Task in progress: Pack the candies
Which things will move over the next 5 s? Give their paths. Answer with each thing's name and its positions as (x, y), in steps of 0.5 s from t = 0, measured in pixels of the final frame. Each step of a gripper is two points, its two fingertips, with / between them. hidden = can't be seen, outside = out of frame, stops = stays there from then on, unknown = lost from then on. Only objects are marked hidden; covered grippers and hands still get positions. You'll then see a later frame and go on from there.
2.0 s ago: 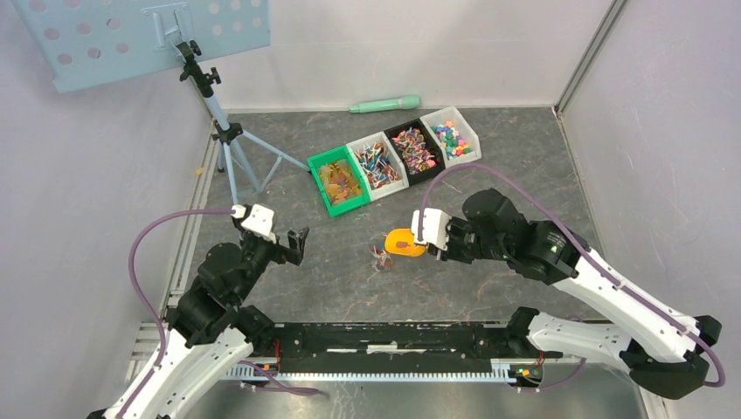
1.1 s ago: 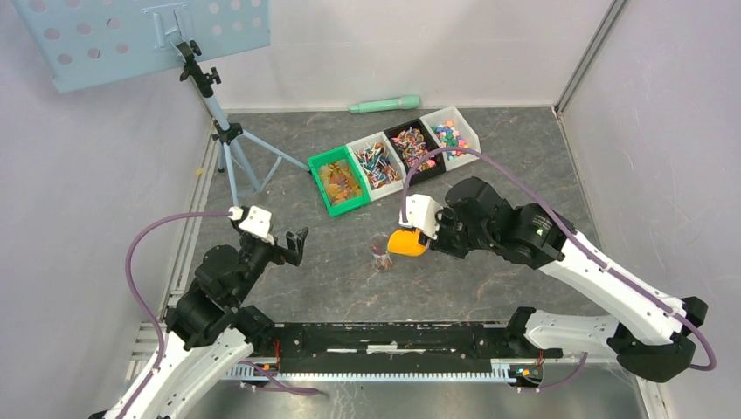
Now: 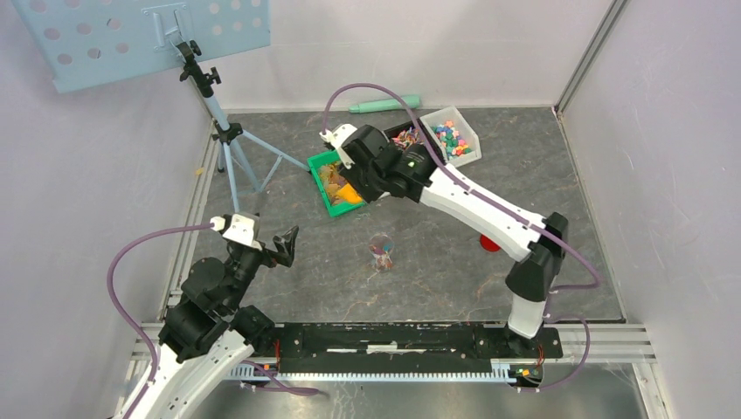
yellow plastic scoop: (353, 194) (349, 199) (342, 190) (344, 191) (343, 188) (345, 184) (353, 174) (374, 175) (395, 199) (409, 227) (413, 239)
robot's right gripper: (362, 191)/(367, 185) (358, 195)/(363, 190) (353, 189)/(358, 185) (357, 198)/(362, 193) (359, 200)/(364, 196) (363, 199)/(368, 195) (373, 190)/(378, 185) (399, 194)/(404, 188) (429, 219)/(433, 212) (446, 245)/(448, 237) (451, 254)/(453, 246)

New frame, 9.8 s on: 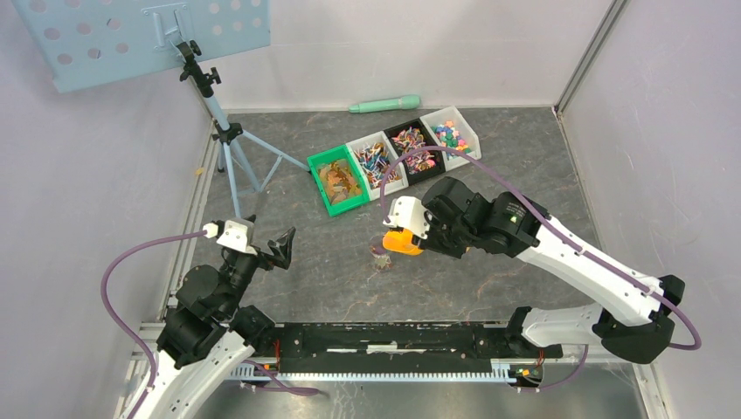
yellow plastic scoop: (411, 243) (410, 242) (410, 244) (410, 244) (409, 242) (401, 235) (378, 234) (386, 229) (412, 233) (417, 238) (414, 242)
robot's left gripper: (256, 215)/(293, 226) (256, 215)/(292, 226) (256, 215)/(293, 226) (256, 215)/(293, 226) (256, 215)/(293, 227) (263, 215)/(299, 228) (308, 213)/(329, 224) (300, 215)/(324, 225) (283, 217)/(314, 227) (280, 224)/(312, 233) (276, 225)/(308, 235)
robot's right gripper: (437, 246)/(439, 238) (437, 246)/(439, 238) (435, 248)/(437, 240) (435, 250)/(437, 243) (435, 248)/(437, 240) (433, 240)/(435, 232) (414, 244)/(416, 235) (417, 242)/(418, 234) (448, 241)/(450, 233) (456, 242)/(458, 234) (447, 242)/(447, 234)

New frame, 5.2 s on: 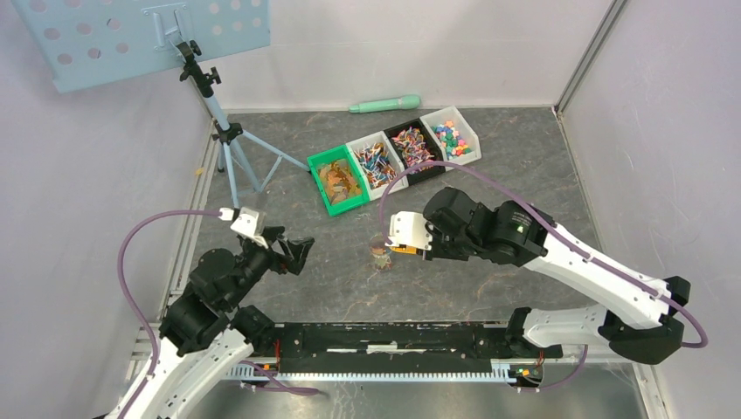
yellow plastic scoop: (412, 244) (405, 247) (402, 244) (400, 243) (399, 244) (400, 243) (403, 240) (381, 245) (370, 236) stops
robot's left gripper: (285, 227)/(313, 238) (321, 230)/(330, 234) (361, 226)/(361, 226) (386, 231)/(386, 231) (393, 237)/(393, 237) (393, 234)/(393, 234) (373, 207)/(393, 220) (334, 215)/(360, 229) (327, 225)/(348, 238) (329, 219)/(345, 227) (335, 222)/(340, 224)
robot's right gripper: (443, 245)/(443, 237) (438, 248)/(438, 240) (436, 247)/(436, 239) (432, 247)/(432, 238) (431, 247)/(431, 238) (433, 246)/(434, 237) (438, 242)/(439, 234) (419, 253)/(420, 245) (406, 248)/(408, 240) (405, 245)/(406, 236) (397, 245)/(399, 236)

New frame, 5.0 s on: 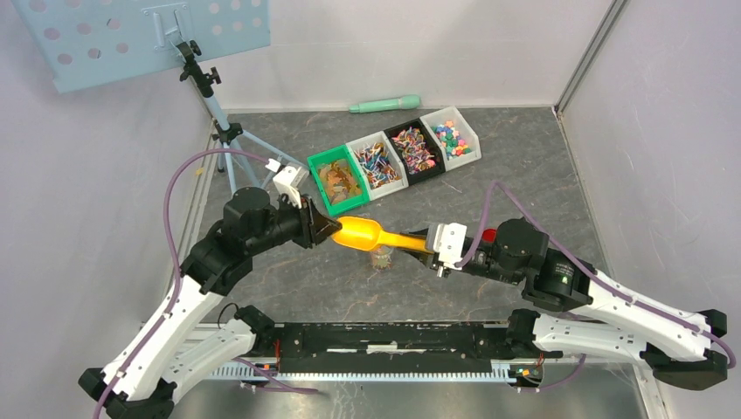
yellow plastic scoop: (372, 236) (372, 232) (358, 242) (360, 242) (366, 245) (364, 246) (359, 247) (355, 241) (352, 220) (348, 205) (344, 191)
robot's left gripper: (335, 222)/(340, 225) (318, 213)/(334, 233) (351, 239)/(351, 260) (355, 251)/(355, 261) (356, 264)/(356, 264) (356, 264)/(356, 264) (355, 265)/(355, 265) (345, 228)/(351, 268) (266, 203)/(301, 225) (245, 214)/(284, 228) (245, 214)/(283, 228)
robot's right gripper: (396, 245)/(398, 235) (393, 238)/(396, 230) (381, 243)/(383, 235) (378, 244)/(380, 235) (382, 256)/(387, 235) (373, 258)/(377, 237) (372, 250)/(375, 241) (374, 242)/(377, 234) (350, 201)/(356, 195) (354, 183)/(359, 179) (347, 183)/(351, 178)

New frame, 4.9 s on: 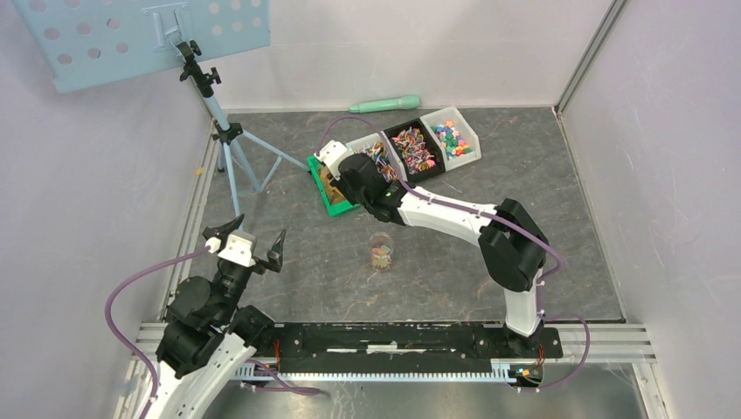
yellow plastic scoop: (344, 191) (344, 188) (345, 190) (347, 189) (349, 187) (354, 185) (361, 183) (368, 185) (388, 183) (417, 184) (421, 207)
robot's right gripper: (348, 184)/(352, 179) (351, 187)/(356, 183) (350, 185)/(355, 181) (355, 188)/(360, 184) (349, 186)/(354, 182) (360, 191)/(365, 187) (369, 192)/(374, 187) (378, 194)/(383, 189) (403, 198)/(408, 192) (440, 207)/(447, 200) (438, 224)/(443, 218)

